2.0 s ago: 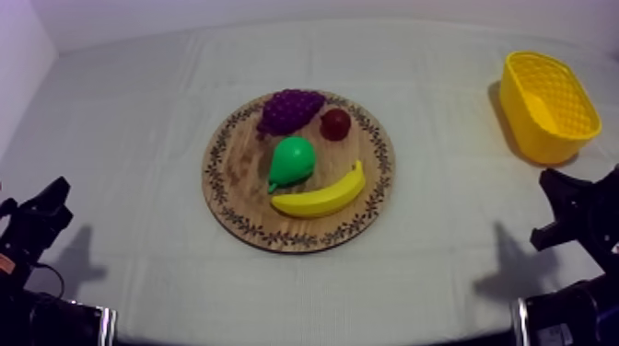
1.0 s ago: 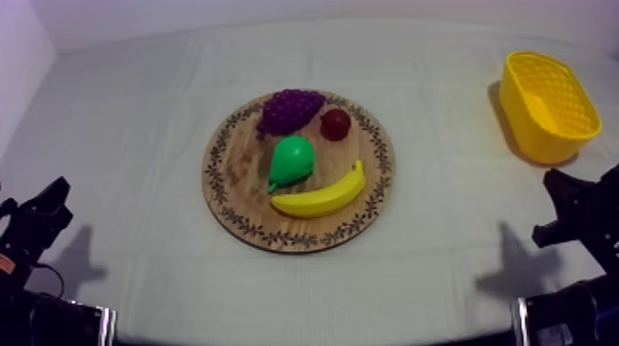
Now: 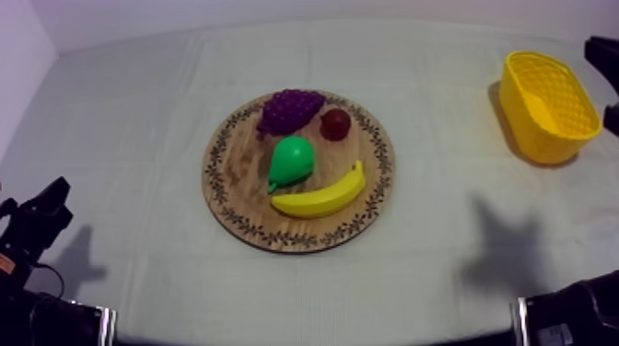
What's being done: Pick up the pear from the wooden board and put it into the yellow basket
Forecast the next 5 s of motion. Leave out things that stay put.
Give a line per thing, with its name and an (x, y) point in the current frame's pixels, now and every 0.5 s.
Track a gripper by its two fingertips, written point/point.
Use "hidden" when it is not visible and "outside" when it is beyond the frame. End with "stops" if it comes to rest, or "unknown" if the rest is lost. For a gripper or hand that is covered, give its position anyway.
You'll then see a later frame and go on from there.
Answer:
green toy pear: (291, 161) (291, 161) (291, 161) (291, 161) (291, 161) (291, 161) (291, 161) (291, 161) (290, 161) (286, 162) (317, 131)
robot's right gripper: (594, 55)/(594, 55) (502, 19)/(502, 19) (402, 53)/(402, 53) (360, 88)/(364, 85) (330, 116)/(335, 113) (297, 151)/(336, 139) (277, 165)/(332, 151) (265, 164)/(319, 150) (263, 164)/(313, 149) (262, 174)/(309, 157) (267, 170)/(305, 155)

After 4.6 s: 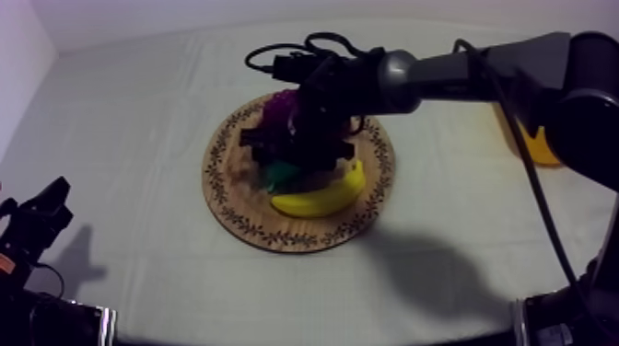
green toy pear: (285, 162) (325, 123) (364, 84) (403, 44) (498, 19) (536, 31) (554, 51) (558, 76) (553, 110) (542, 109) hidden
robot's right gripper: (264, 173)/(309, 157) (267, 170)/(305, 155) (286, 144)/(323, 129) (383, 49)/(419, 40) (491, 23)/(524, 19) (510, 41)/(541, 34) (532, 58)/(561, 53) (534, 74)/(563, 74) (531, 81)/(568, 84) (531, 77)/(548, 77) (513, 98)/(513, 98)

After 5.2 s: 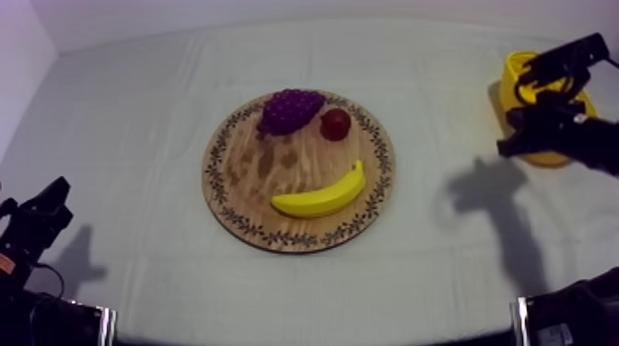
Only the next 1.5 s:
robot's right gripper: (502, 120)/(502, 120) (519, 156)/(519, 155) (542, 168)/(543, 167) (554, 178)/(560, 176)

